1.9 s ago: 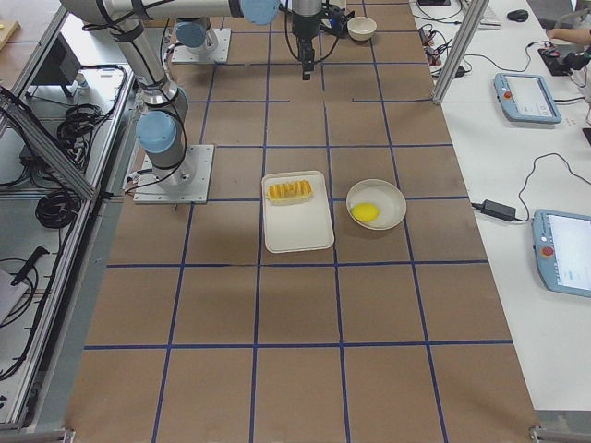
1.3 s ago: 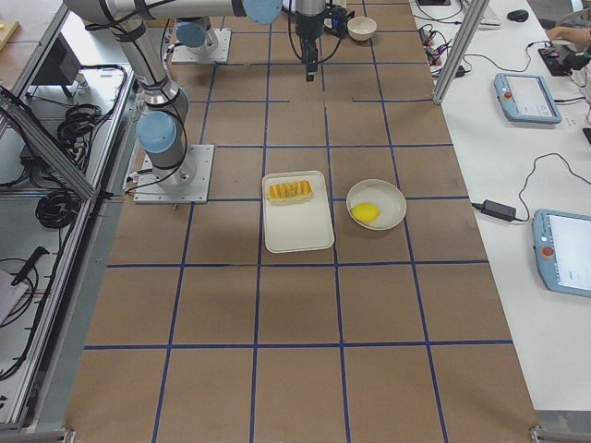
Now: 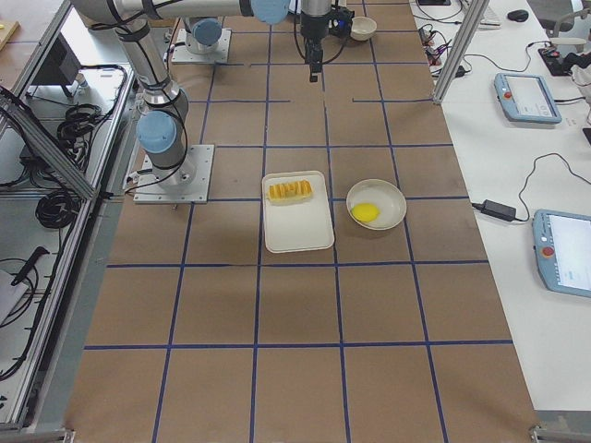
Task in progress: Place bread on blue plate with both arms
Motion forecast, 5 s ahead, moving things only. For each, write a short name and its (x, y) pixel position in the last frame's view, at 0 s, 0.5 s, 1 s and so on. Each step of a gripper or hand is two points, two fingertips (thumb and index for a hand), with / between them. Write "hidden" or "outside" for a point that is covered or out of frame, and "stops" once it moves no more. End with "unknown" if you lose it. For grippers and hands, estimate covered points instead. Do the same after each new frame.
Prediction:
hand on the right: outside outside outside (563, 16)/(555, 25) (560, 8)/(545, 22) (558, 9)/(544, 22) (556, 9)/(543, 22) (554, 10)/(543, 22) (552, 13)/(542, 22) (549, 18)/(540, 21) (549, 29)/(543, 27)
robot's left gripper: outside outside outside outside outside outside outside/(306, 1) outside outside outside outside
robot's right gripper: (309, 64)/(314, 81) (309, 88)/(313, 107) (299, 143)/(305, 163) (292, 161)/(295, 180) (295, 169)/(299, 186) (297, 175)/(300, 193) (294, 178)/(298, 196) (291, 180)/(295, 198) (288, 184)/(292, 198) (289, 193)/(290, 196) (290, 184)/(291, 187)

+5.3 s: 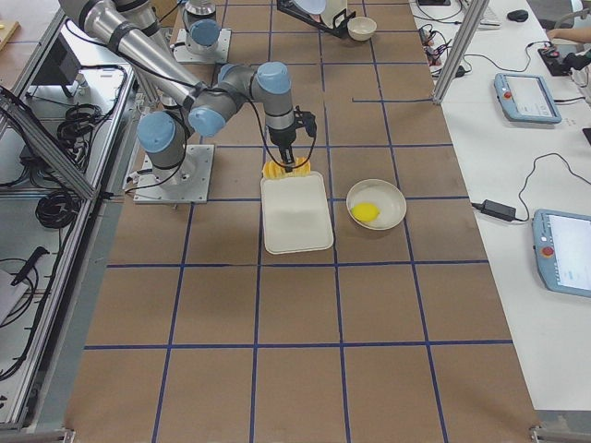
yellow ridged bread: (286, 169) (290, 137) (294, 105) (297, 92) (299, 78) (302, 67) (305, 70) (311, 74) (314, 79) (312, 83) (310, 87)
blue plate: (309, 2) (318, 33) (326, 64) (323, 75) (321, 86) (319, 95) stops
robot's left gripper: outside (322, 16)/(322, 17) (325, 45)/(325, 45) (327, 64)/(328, 65) (330, 64)/(332, 69) (336, 32)/(339, 43) outside/(343, 11) outside/(345, 3) outside/(345, 3) outside/(347, 1) outside/(345, 3)
robot's right gripper: (290, 171)/(290, 174) (289, 137)/(290, 139) (295, 107)/(296, 109) (309, 81)/(309, 83) (307, 69)/(307, 71) (304, 68)/(303, 70) (307, 72)/(306, 74) (315, 79)/(315, 81) (318, 74)/(319, 76) (317, 78)/(318, 79) (312, 87)/(313, 88)

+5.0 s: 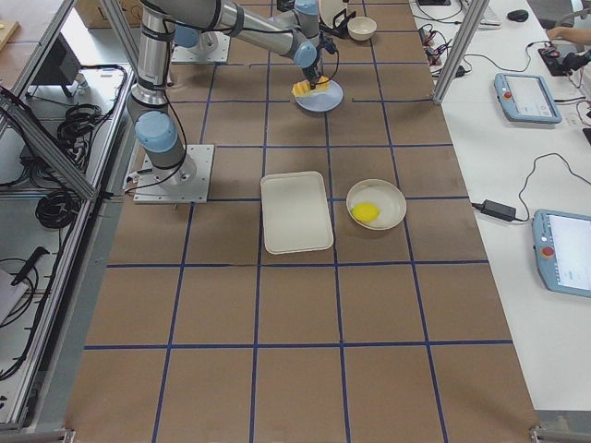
hand on the right: (550, 37)/(546, 32) outside outside outside (562, 47)/(555, 49) (557, 42)/(551, 42) (551, 38)/(547, 34) stops
robot's left gripper: outside/(345, 3) outside/(343, 3) outside/(343, 2) outside/(343, 2) outside/(342, 3) outside/(343, 7) (346, 24)/(349, 37) (339, 58)/(343, 72) (334, 71)/(337, 85) (329, 73)/(332, 87) (318, 65)/(321, 79)
robot's right gripper: (312, 87)/(313, 88) (310, 85)/(314, 91) (309, 79)/(317, 92) (317, 67)/(325, 80) (335, 49)/(343, 64) (356, 55)/(360, 72) (346, 57)/(348, 75) (338, 61)/(338, 79) (323, 68)/(322, 86) (316, 66)/(314, 85) (315, 66)/(313, 85)

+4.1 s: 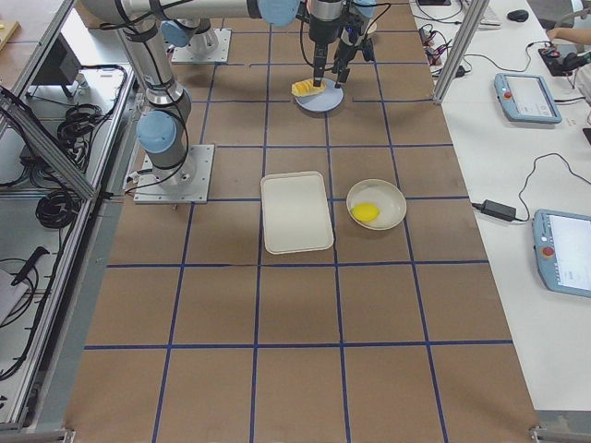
robot's left gripper: (334, 73)/(337, 86) (326, 71)/(329, 85) (316, 65)/(319, 79) (315, 68)/(320, 82) (315, 70)/(323, 84) (313, 72)/(323, 86) (312, 76)/(322, 89) (312, 77)/(320, 89) (324, 56)/(332, 68) (324, 0)/(328, 12) outside

